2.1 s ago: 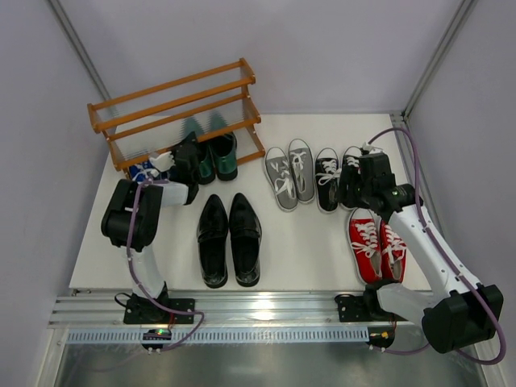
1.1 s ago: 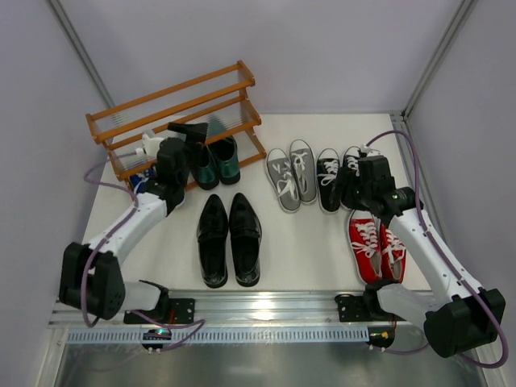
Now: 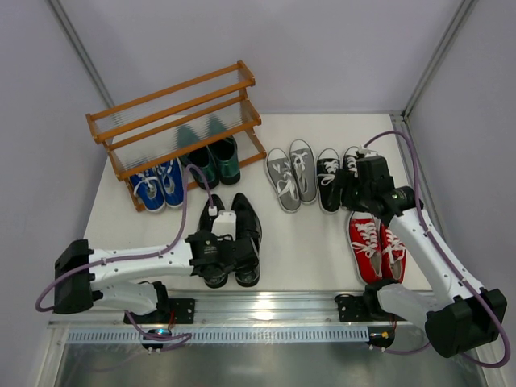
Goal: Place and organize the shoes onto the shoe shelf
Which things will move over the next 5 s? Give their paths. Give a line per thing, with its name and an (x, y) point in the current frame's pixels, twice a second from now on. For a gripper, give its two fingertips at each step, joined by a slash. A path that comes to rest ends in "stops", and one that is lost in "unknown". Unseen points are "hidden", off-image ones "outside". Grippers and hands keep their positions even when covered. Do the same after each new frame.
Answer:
black leather loafer: (213, 240) (218, 239) (232, 252) (195, 209) (168, 186) (143, 169) (136, 161) (129, 153) (127, 149) stops
black leather loafer: (245, 239) (249, 241) (266, 253) (227, 204) (201, 183) (175, 163) (168, 154) (160, 146) (158, 142) stops
robot's left gripper: (208, 260)/(239, 261) (234, 252)/(236, 252) (246, 262)/(248, 262) (210, 214)/(212, 214) (186, 191)/(188, 191) (159, 171)/(161, 170) (151, 159)/(152, 158) (146, 148)/(148, 148) (142, 146)/(144, 146) (122, 140)/(144, 132) (125, 143)/(155, 129)
robot's right gripper: (330, 200)/(356, 204) (337, 208)/(360, 213) (344, 217)/(366, 221) (342, 207)/(364, 211) (336, 204)/(358, 207) (333, 202)/(355, 204) (335, 206)/(357, 208) (339, 210)/(362, 210) (339, 210)/(362, 209) (338, 210)/(360, 209) (334, 208)/(358, 207)

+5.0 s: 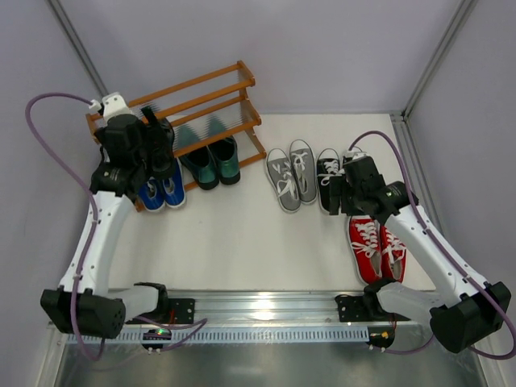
gray sneaker: (283, 181) (283, 181) (283, 181) (283, 181) (284, 181) (283, 204) (267, 167) (232, 159) (202, 146) (202, 132) (202, 129)
gray sneaker: (303, 172) (303, 172) (303, 172) (303, 172) (303, 172) (307, 199) (298, 164) (259, 154) (226, 140) (224, 121) (223, 117)
robot's left gripper: (129, 143)/(159, 129) (237, 182)/(267, 183) (281, 167)/(309, 163) (281, 179)/(305, 173) (293, 185)/(294, 185) (289, 213)/(290, 213) (276, 172)/(278, 172) (242, 165)/(244, 165) (212, 147)/(213, 147) (210, 130)/(211, 130) (209, 127)/(210, 126)
robot's right gripper: (333, 208)/(359, 207) (330, 203)/(359, 206) (345, 192)/(375, 200) (346, 194)/(376, 200) (344, 197)/(372, 203) (345, 199)/(372, 205) (348, 201)/(375, 206) (350, 202)/(376, 207) (351, 203)/(377, 208) stops

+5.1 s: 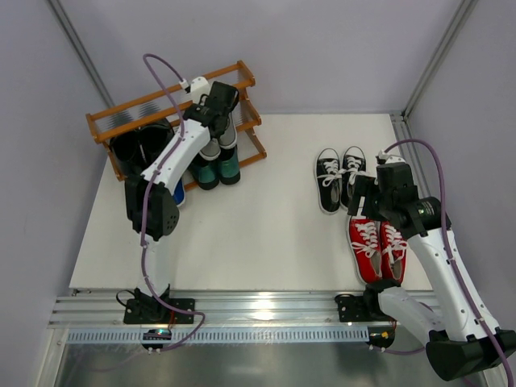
black sneaker with white laces: (328, 181) (328, 181) (328, 181) (328, 181) (328, 181) (314, 190) (271, 219) (257, 247) stops
black sneaker with white laces: (352, 178) (352, 178) (352, 178) (352, 178) (352, 178) (338, 186) (292, 213) (284, 244) stops
robot's left gripper: (208, 126)/(209, 125) (204, 126)/(214, 118) (208, 130)/(232, 114) (250, 151)/(282, 145) (229, 193)/(261, 191) (211, 202)/(242, 197) (194, 204)/(227, 199) (193, 223)/(224, 217) (216, 234)/(245, 232) (248, 279)/(248, 279) (221, 303)/(221, 303)
robot's right gripper: (351, 207)/(377, 211) (351, 206)/(378, 210) (352, 207)/(380, 211) (352, 198)/(381, 208) (327, 181)/(352, 187) (338, 192)/(339, 192) (283, 232)/(284, 232) (258, 252)/(270, 253) (279, 226)/(306, 232) (327, 217)/(344, 225) (330, 220)/(348, 227)

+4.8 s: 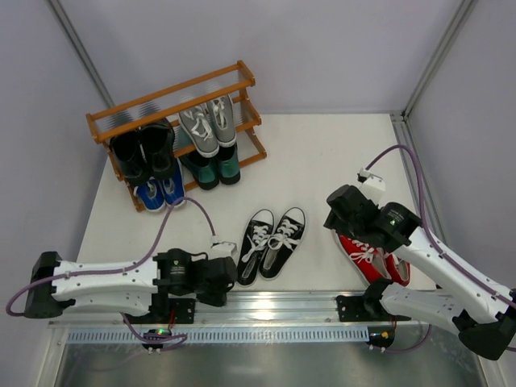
black sneaker with white laces: (255, 247) (255, 247) (256, 246) (260, 238) (261, 232) (261, 230) (261, 230) (261, 230) (261, 230) (262, 230) (261, 216)
black sneaker with white laces: (283, 244) (283, 244) (283, 244) (284, 242) (284, 242) (284, 242) (284, 242) (284, 242) (284, 242) (283, 241) (284, 224)
robot's left gripper: (225, 302)/(225, 302) (228, 296)/(228, 296) (239, 290)/(239, 290) (235, 271)/(236, 271) (236, 266)/(236, 266) (237, 261)/(237, 261) (229, 226)/(253, 226) (245, 226)/(270, 235) (261, 227)/(283, 243) (267, 238)/(275, 244) (264, 243)/(265, 244)
robot's right gripper: (330, 220)/(347, 226) (333, 223)/(350, 229) (331, 232)/(346, 237) (317, 238)/(330, 242) (317, 239)/(329, 242) (312, 231)/(324, 235) (311, 226)/(322, 229) (313, 202)/(336, 210) (323, 208)/(349, 216) (327, 211)/(353, 219) (331, 213)/(356, 220)

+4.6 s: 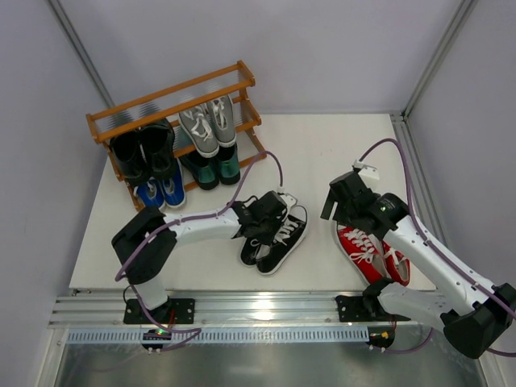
black sneaker with white laces: (263, 231) (261, 211) (224, 141) (132, 91) (99, 107) (104, 112) (110, 112) stops
black sneaker with white laces: (283, 240) (285, 218) (255, 141) (166, 82) (131, 96) (135, 105) (139, 106) stops
robot's left gripper: (271, 240)/(272, 241) (262, 241)/(264, 241) (253, 129)/(254, 129) (150, 94)/(152, 93) (117, 110)/(119, 110) (119, 115)/(121, 114) (124, 114)/(126, 114) (118, 103)/(131, 100) (115, 99)/(129, 95) (105, 92)/(124, 84) (231, 128)/(257, 130)
robot's right gripper: (328, 212)/(354, 220) (332, 213)/(356, 220) (341, 202)/(367, 209) (341, 193)/(367, 200) (335, 186)/(361, 190) (330, 186)/(355, 190) (328, 185)/(352, 188) (327, 184)/(351, 186) (326, 184)/(350, 186) (327, 191)/(351, 194) (349, 187)/(380, 198)

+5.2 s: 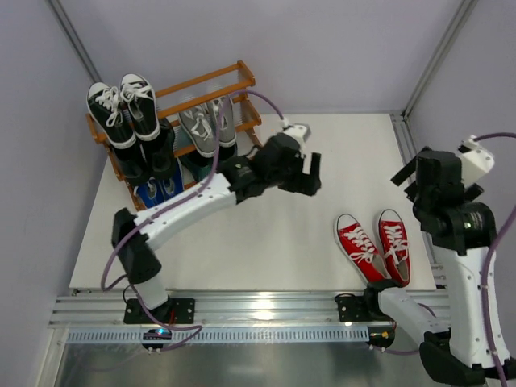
red sneaker: (360, 250) (360, 250) (361, 250) (357, 250) (322, 240) (298, 232) (283, 234) (274, 235) (261, 236) (255, 238) (263, 244)
red sneaker: (394, 248) (394, 248) (394, 248) (394, 248) (394, 248) (394, 248) (394, 248) (398, 252) (363, 245) (321, 242) (304, 244)
robot's left gripper: (293, 179)/(319, 186) (358, 243)/(388, 251) (366, 270)/(396, 276) (372, 269)/(373, 269) (309, 256)/(309, 256) (275, 231)/(275, 231) (257, 227)/(257, 227) (249, 245)/(249, 245) (239, 238)/(239, 238) (227, 238)/(228, 238) (267, 251)/(267, 251)
robot's right gripper: (407, 175)/(437, 199) (431, 188)/(460, 217) (426, 198)/(453, 228) (419, 202)/(446, 231) (386, 226)/(415, 248) (381, 229)/(405, 251) (382, 234)/(405, 255) (382, 256)/(386, 259) (348, 245)/(350, 246) (306, 254)/(307, 254) (287, 253)/(289, 254)

